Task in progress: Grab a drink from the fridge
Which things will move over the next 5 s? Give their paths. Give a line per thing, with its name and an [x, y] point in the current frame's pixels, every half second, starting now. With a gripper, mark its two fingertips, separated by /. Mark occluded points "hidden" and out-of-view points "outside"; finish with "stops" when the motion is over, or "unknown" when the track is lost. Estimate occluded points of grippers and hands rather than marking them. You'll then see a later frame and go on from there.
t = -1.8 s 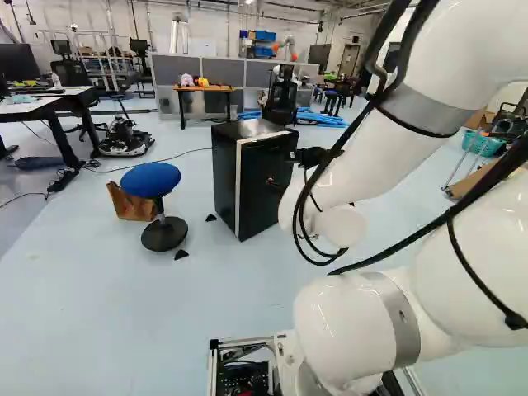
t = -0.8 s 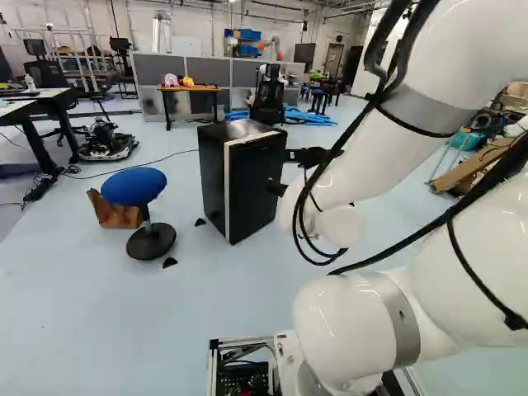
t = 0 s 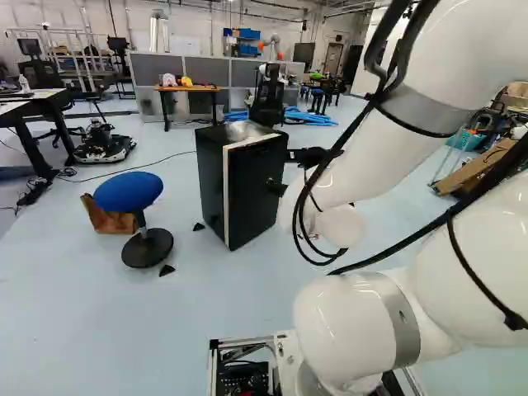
black mini fridge door: [255, 192] [258, 196] [260, 200] [263, 205] [271, 208] [285, 210] [301, 212] [308, 213] stops

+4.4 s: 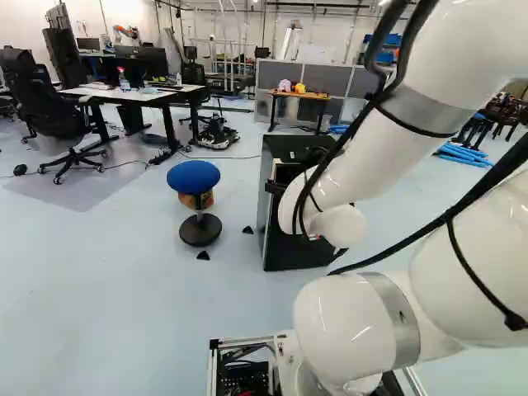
robot's right gripper: [270, 179]/[306, 179] [270, 179]/[306, 179] [270, 179]/[306, 179] [269, 177]/[304, 178] [264, 172]/[298, 174] [260, 164]/[293, 169] [256, 162]/[288, 168] [256, 162]/[287, 169] [259, 164]/[289, 172] [262, 166]/[291, 175] [263, 167]/[292, 177]

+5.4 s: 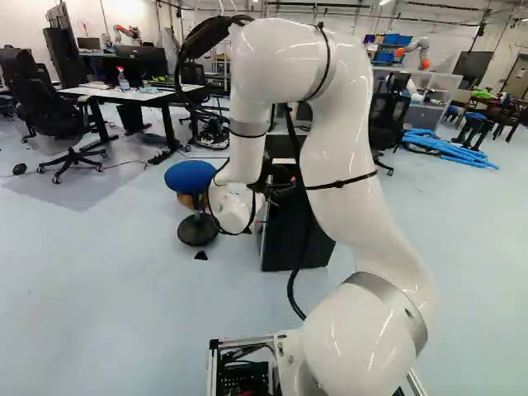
black mini fridge door: [309, 215] [309, 215] [309, 215] [309, 215] [309, 215] [309, 215] [309, 215] [309, 215] [309, 215] [310, 223] [312, 228]
robot's right gripper: [264, 168]/[293, 178] [263, 168]/[292, 178] [264, 168]/[292, 178] [265, 167]/[293, 178] [267, 167]/[294, 178] [269, 166]/[296, 177] [272, 166]/[298, 177] [272, 166]/[298, 177] [276, 168]/[302, 180] [279, 170]/[306, 183] [284, 176]/[312, 189]

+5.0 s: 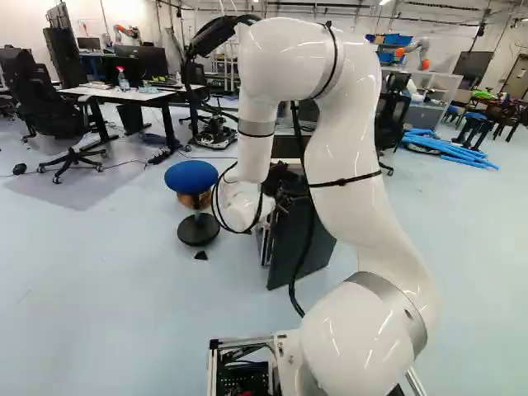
black mini fridge door: [312, 228] [314, 231] [317, 235] [321, 239] [328, 244] [337, 247] [347, 249] [357, 250] [366, 251] [373, 250] [380, 249]
robot's right gripper: [284, 176]/[312, 189] [290, 182]/[319, 196] [297, 189]/[328, 204] [307, 197]/[340, 212] [321, 203]/[357, 221] [340, 210]/[377, 232] [362, 216]/[396, 246] [379, 223]/[404, 259] [391, 221]/[409, 258] [402, 221]/[412, 257] [411, 221]/[415, 256]

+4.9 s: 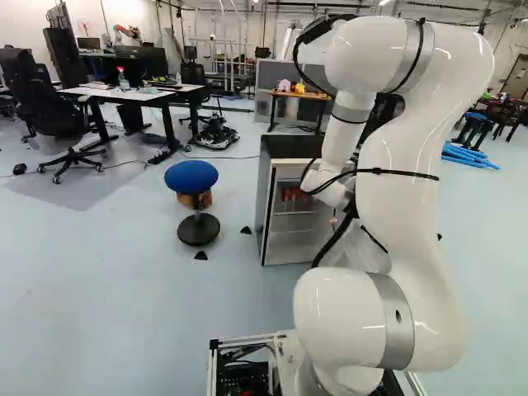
black mini fridge door: [379, 249] [383, 247] [385, 246] [388, 245] [391, 243] [393, 242] stops
robot's right gripper: [409, 221]/[414, 256] [415, 220]/[415, 254] [415, 216]/[413, 249] [413, 210]/[411, 242] [413, 204]/[411, 234] [415, 198]/[412, 228] [412, 196]/[413, 226] [400, 191]/[412, 220] [382, 186]/[403, 213] [363, 182]/[390, 205] [344, 180]/[376, 198]

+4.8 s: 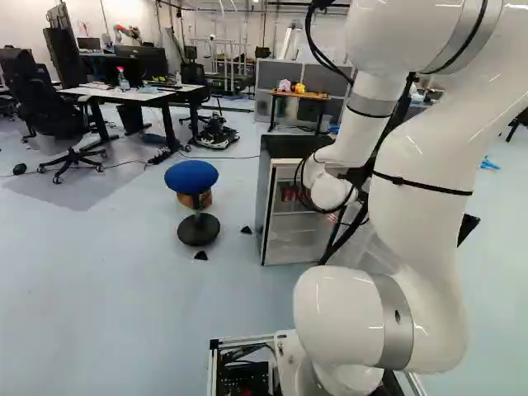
robot's right gripper: [351, 180]/[382, 200] [332, 180]/[366, 195] [313, 184]/[345, 193] [303, 190]/[335, 197] [302, 197]/[333, 203] [300, 202]/[330, 208] [297, 204]/[326, 210] [295, 206]/[322, 211] [292, 205]/[318, 209] [289, 204]/[314, 207] [286, 203]/[311, 205]

